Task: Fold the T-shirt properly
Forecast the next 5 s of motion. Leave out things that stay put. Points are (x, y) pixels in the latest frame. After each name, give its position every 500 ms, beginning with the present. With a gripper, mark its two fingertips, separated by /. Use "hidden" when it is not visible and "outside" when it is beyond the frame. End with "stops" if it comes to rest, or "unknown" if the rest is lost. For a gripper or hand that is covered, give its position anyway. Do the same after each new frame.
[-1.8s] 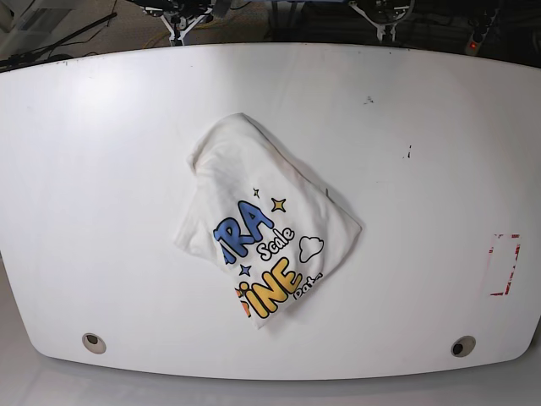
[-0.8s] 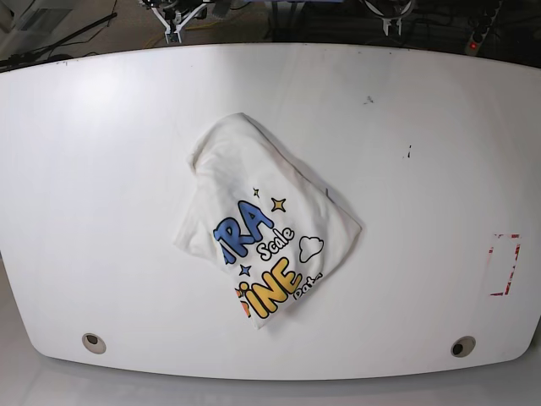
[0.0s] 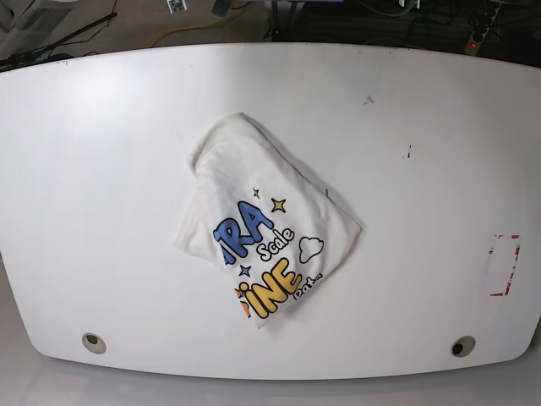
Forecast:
white printed T-shirt: (262, 220) (262, 220) (262, 220) (262, 220) (262, 220) (262, 220) (262, 220) (261, 220) (258, 231) (252, 248) (234, 276)
robot's left gripper: outside (439, 10)/(404, 5) (468, 38)/(432, 39) (473, 99)/(428, 98) (476, 135)/(431, 134) (478, 136)/(432, 135) (477, 135)/(432, 134) (477, 135)/(432, 134) (453, 137)/(408, 132) (422, 142)/(376, 130) (388, 144)/(342, 128)
robot's right gripper: outside outside (163, 32)/(153, 34) (158, 96)/(147, 97) (176, 144)/(143, 147) (189, 156)/(159, 156) (202, 158)/(173, 159) (190, 157)/(189, 157) (170, 213)/(169, 214) (171, 307)/(169, 308) outside

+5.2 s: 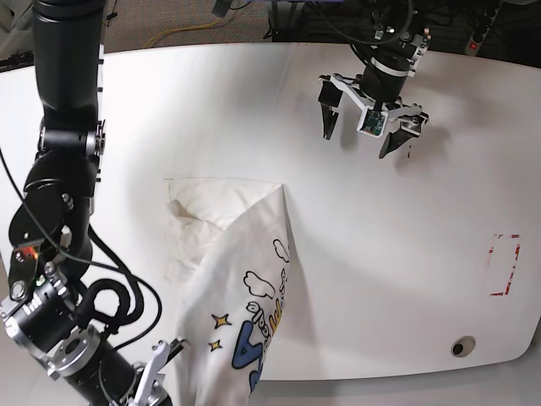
white printed T-shirt: (227, 286) (199, 306) (207, 299) (209, 299) (211, 299) (216, 302) (252, 289) (283, 310) (327, 319) (296, 268) (283, 222)
robot's left gripper: (379, 151)/(332, 136) (352, 179)/(304, 163) (279, 187)/(239, 160) (247, 197)/(213, 169) (229, 210)/(194, 189) (224, 206)/(222, 205) (324, 253)/(323, 253) (401, 282)/(400, 281) (466, 297)/(465, 296) (425, 219)/(424, 219) (379, 159)/(378, 158)
robot's right gripper: outside outside outside outside outside outside outside outside outside (114, 386)/(112, 387) (98, 287)/(96, 287)

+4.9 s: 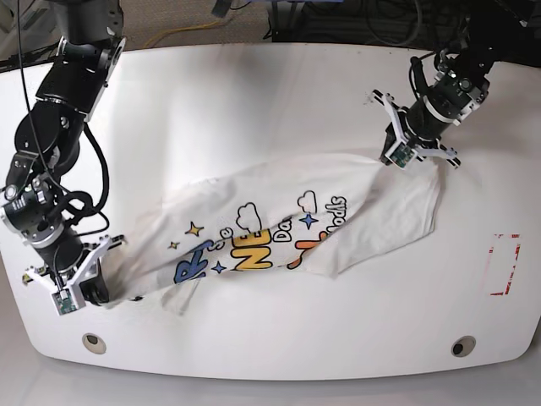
white printed T-shirt: (283, 225) (283, 212) (284, 203) (286, 202) (289, 201) (289, 200) (286, 203) (275, 217) (288, 252) (301, 286) (306, 285)
robot's left gripper: (386, 170)/(385, 169) (378, 158)/(363, 147) (400, 169)/(360, 152) (468, 177)/(439, 185) (451, 161)/(425, 168) (426, 173)/(409, 177) (415, 185)/(414, 185) (432, 251)/(432, 251) (490, 335)/(489, 335) outside (490, 277)/(489, 277)
robot's right gripper: (103, 301)/(101, 302) (101, 247)/(99, 247) (108, 240)/(106, 240) (111, 235)/(109, 236) (112, 235)/(110, 236) (112, 233)/(111, 233) (111, 236)/(109, 236) (96, 284)/(94, 284) (85, 383)/(83, 383) outside (93, 313)/(91, 313)

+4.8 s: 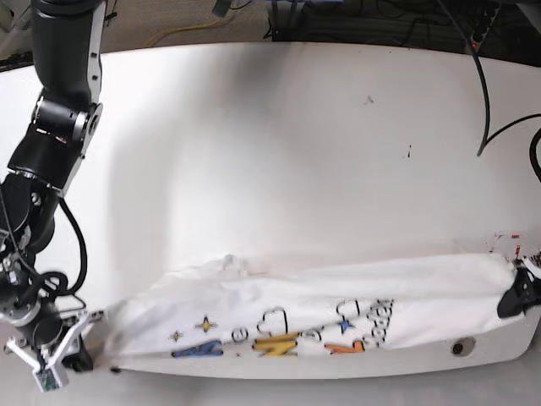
white printed T-shirt: (309, 306) (303, 253) (297, 200) (297, 182) (301, 189) (301, 191) (300, 191) (300, 191) (288, 197) (278, 209) (280, 269)
robot's left gripper: (509, 327)/(508, 327) (471, 206)/(471, 206) (466, 145)/(465, 145) (463, 143)/(462, 143) (466, 158)/(465, 158) (467, 165)/(466, 165) (467, 165)/(466, 165) (466, 165)/(465, 165) (448, 165)/(448, 165) (422, 231)/(421, 231) (449, 308)/(448, 308)
robot's right gripper: (86, 369)/(84, 370) (85, 233)/(83, 233) (95, 169)/(93, 170) (118, 188)/(117, 188) (125, 220)/(106, 217) (127, 167)/(103, 165) (153, 148)/(130, 145) (145, 145)/(144, 145) (127, 143)/(125, 143) (111, 230)/(109, 230) (90, 319)/(88, 319)

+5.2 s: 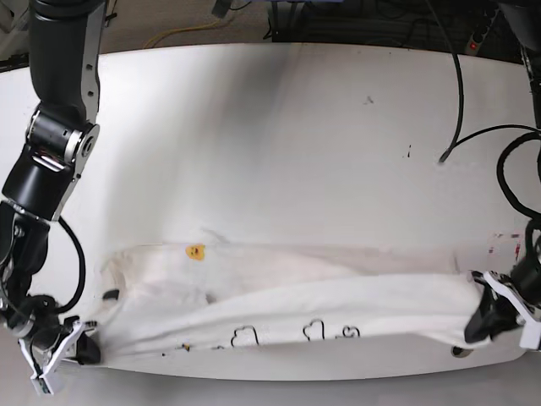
white printed T-shirt: (281, 299) (347, 348) (291, 278) (268, 215) (268, 195) (269, 200) (271, 206) (276, 215) (275, 215) (274, 216) (272, 210)
robot's left gripper: (472, 344)/(471, 344) outside (467, 300)/(467, 299) (423, 176)/(423, 176) (429, 131)/(429, 131) (431, 154)/(430, 154) (440, 169)/(439, 169) (442, 183)/(441, 183) (437, 181)/(436, 181) (437, 183)/(437, 183) (438, 187)/(437, 187)
robot's right gripper: (92, 362)/(90, 362) outside (77, 301)/(76, 302) (83, 183)/(81, 183) (97, 142)/(95, 142) (94, 161)/(93, 161) (105, 180)/(103, 180) (115, 186)/(91, 184) (128, 149)/(105, 146) (151, 167)/(132, 162) (135, 152)/(134, 152)

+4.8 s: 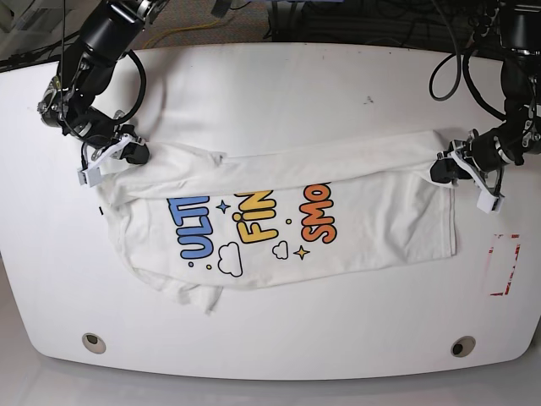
white printed T-shirt: (274, 216) (270, 202) (267, 190) (266, 182) (272, 199) (281, 213) (287, 219) (289, 221) stops
robot's left gripper: (438, 187)/(438, 187) (434, 175)/(434, 175) (433, 144)/(433, 144) (435, 159)/(435, 158) (443, 177)/(443, 177) (449, 185)/(448, 185) (457, 206)/(456, 206) (459, 230)/(440, 236) (467, 231)/(445, 229) (468, 173)/(444, 168) (448, 165)/(425, 161)
robot's right gripper: (143, 162)/(142, 161) (135, 127)/(134, 127) (130, 93)/(129, 93) (125, 104)/(124, 104) (126, 171)/(125, 171) (124, 212)/(123, 212) (132, 219)/(131, 219) (139, 216)/(126, 213) (136, 206)/(123, 204) (138, 197)/(123, 196) (140, 195)/(125, 194)

